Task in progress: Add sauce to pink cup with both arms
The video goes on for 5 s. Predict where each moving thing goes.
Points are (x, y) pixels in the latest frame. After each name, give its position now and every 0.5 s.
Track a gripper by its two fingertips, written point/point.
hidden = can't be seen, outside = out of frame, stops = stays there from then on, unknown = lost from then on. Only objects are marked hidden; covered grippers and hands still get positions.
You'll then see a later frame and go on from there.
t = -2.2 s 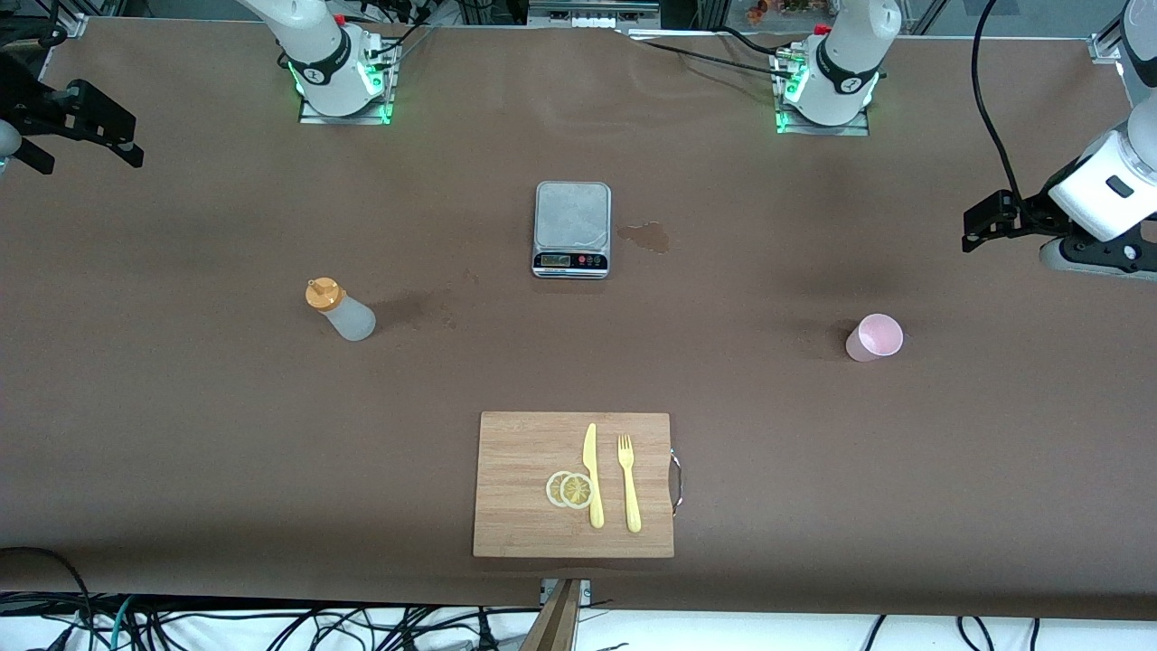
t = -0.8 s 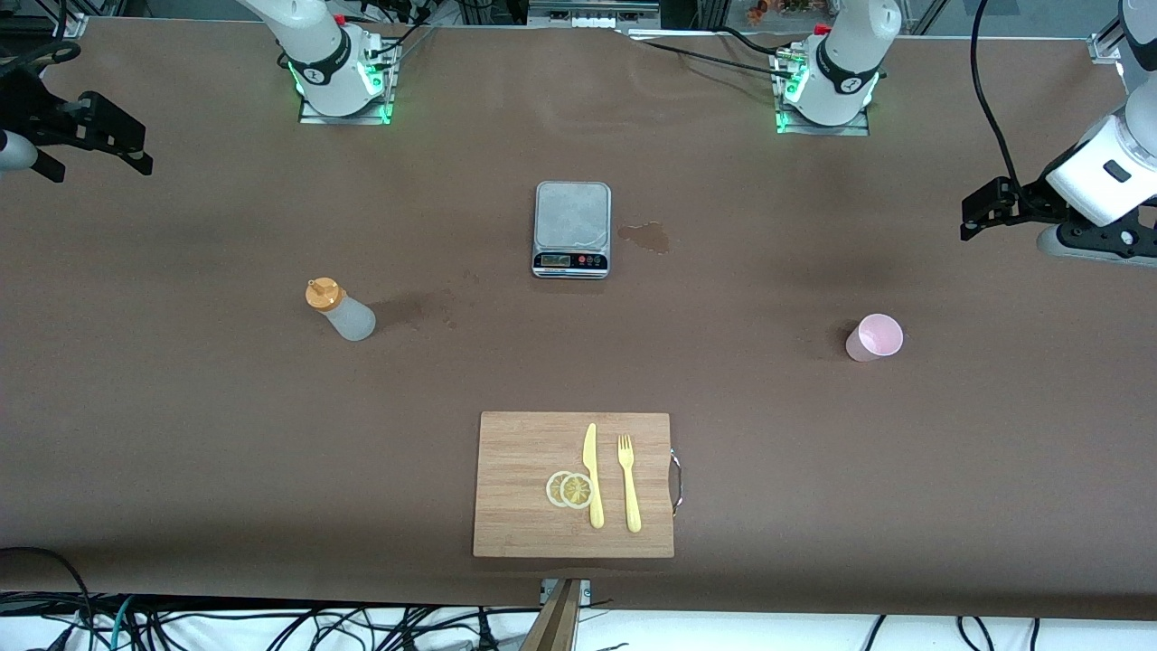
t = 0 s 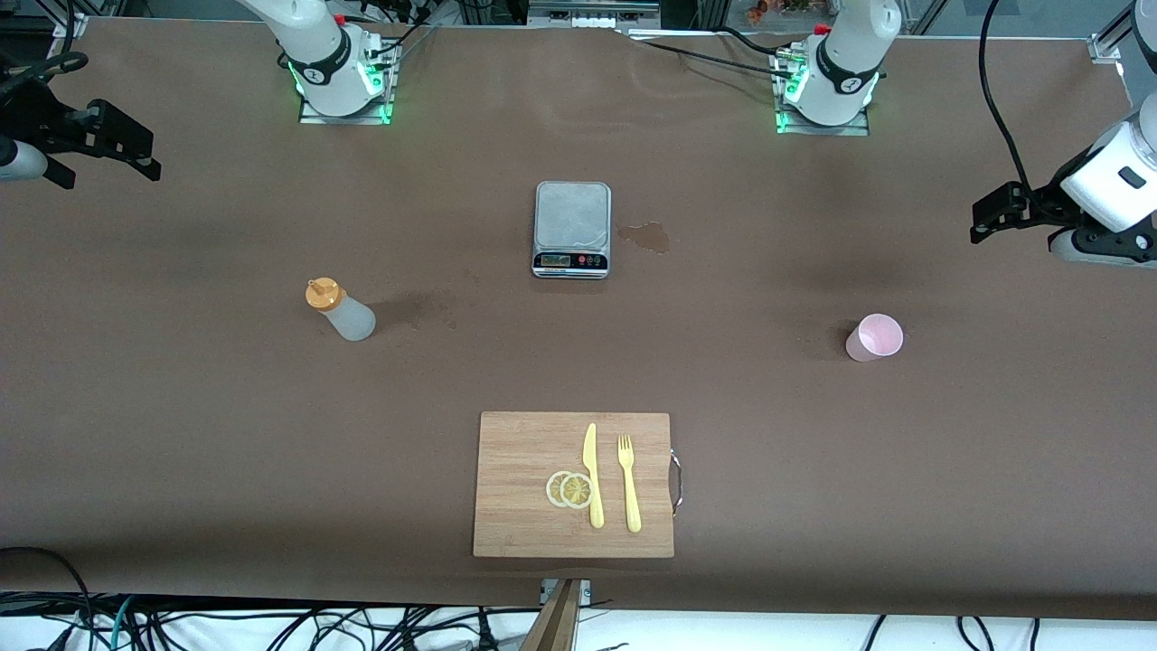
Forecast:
pink cup: (873, 338) (873, 338) (873, 338) (873, 338) (872, 337) (871, 335) (851, 329) (795, 311) (697, 259) (633, 221) hidden
robot's left gripper: (975, 237)/(1046, 244) (966, 255)/(1035, 261) (938, 287)/(999, 296) (901, 319)/(950, 340) (884, 324)/(924, 345) (887, 334)/(900, 341) (893, 344)/(895, 345) (836, 326)/(838, 327) (714, 259)/(716, 260) (615, 206)/(617, 206) (589, 200)/(591, 200)

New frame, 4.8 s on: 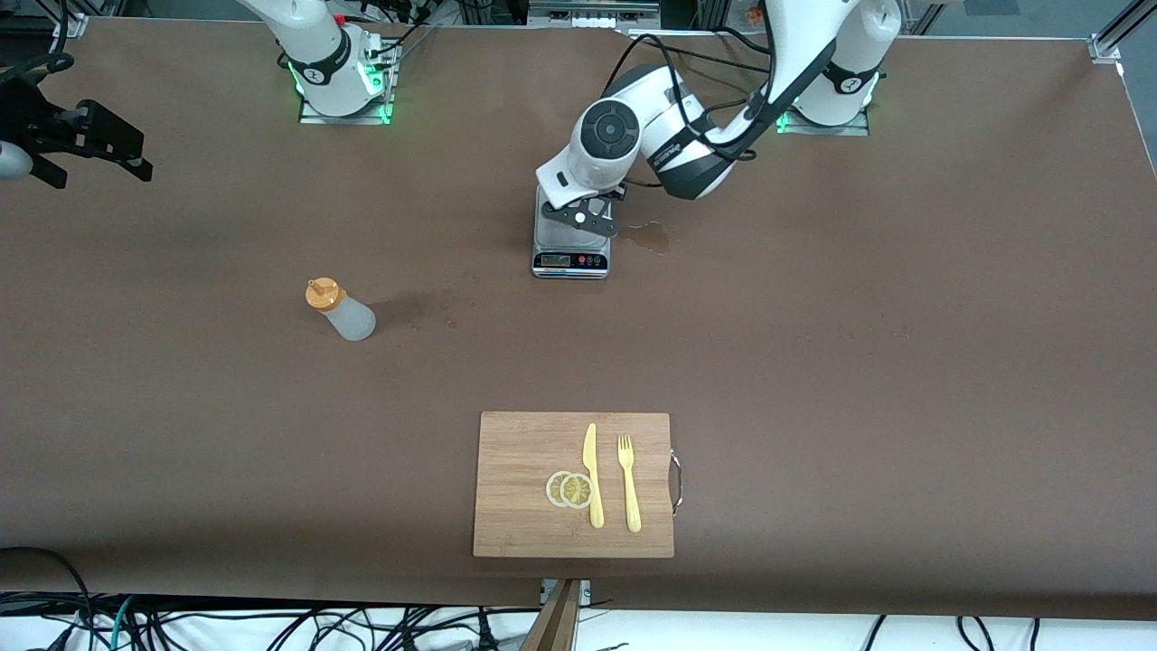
robot's left gripper: (584, 191)/(586, 191) (585, 201)/(595, 205) (583, 182)/(629, 195) (647, 201)/(708, 208) (829, 250)/(899, 263) (915, 225)/(988, 236) (918, 233)/(990, 243) (928, 242)/(999, 252) (933, 248)/(1003, 257) (940, 251)/(1008, 260) (948, 252)/(1015, 259)
robot's right gripper: (66, 181)/(146, 174) (65, 181)/(145, 175) (64, 181)/(143, 175) (92, 198)/(161, 162) (161, 251)/(192, 193) (222, 296)/(228, 240) (266, 311)/(267, 261) (300, 325)/(303, 276) (331, 331)/(334, 283) (360, 335)/(363, 288) (374, 326)/(375, 303)

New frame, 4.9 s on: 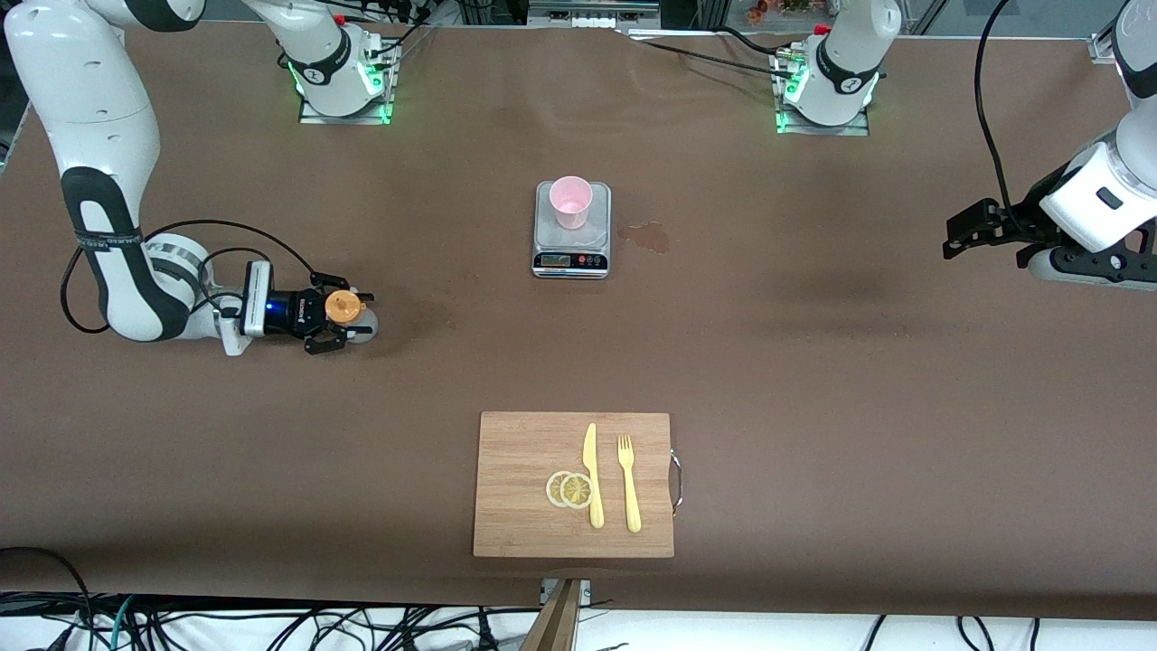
sauce bottle with orange cap: (351, 316) (340, 315) (375, 266) (429, 209) (461, 178) (478, 165) (490, 168) (492, 166) (494, 165) (496, 165) (471, 169)
robot's right gripper: (371, 329)/(372, 297) (369, 319)/(368, 305) (401, 279)/(401, 268) (455, 227)/(456, 216) (484, 196)/(486, 186) (494, 185)/(497, 176) (504, 188)/(507, 179) (508, 189)/(510, 180) (501, 185)/(503, 176) (505, 183)/(507, 173) (493, 192)/(496, 182)

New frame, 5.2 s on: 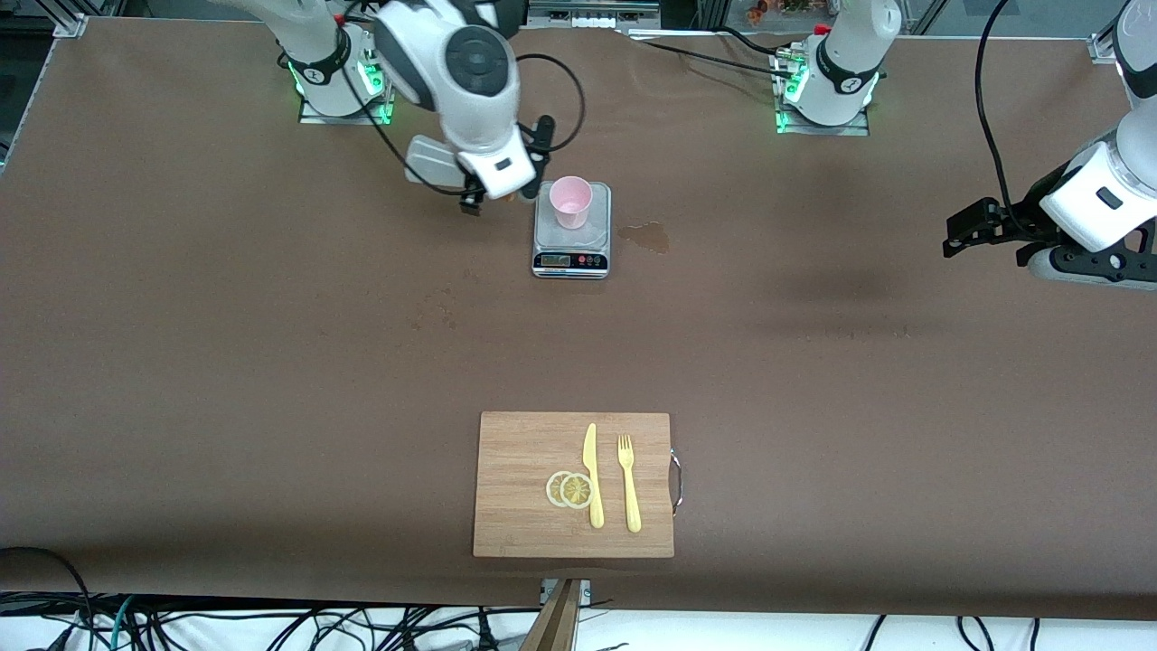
sauce bottle with orange cap: (459, 172) (354, 228) (322, 284) (337, 301) (368, 301) (390, 300) stops
robot's right gripper: (476, 195)/(478, 184) (385, 244)/(388, 231) (351, 299)/(350, 287) (370, 311)/(368, 300) (405, 306)/(404, 296) (413, 299)/(411, 280) (375, 315)/(371, 270) (262, 311)/(254, 260) (157, 275)/(177, 214) (125, 231)/(183, 190) (104, 225)/(176, 199)

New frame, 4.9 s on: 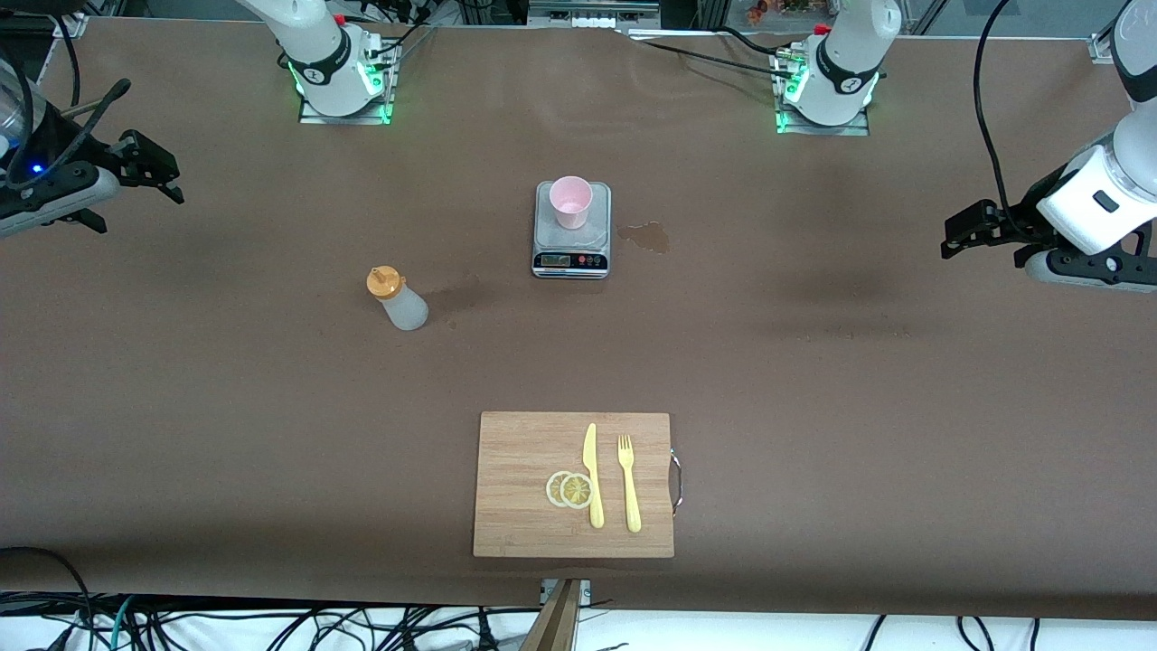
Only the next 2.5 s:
robot's right gripper: (105, 225)/(176, 199) (94, 192)/(172, 176) stops

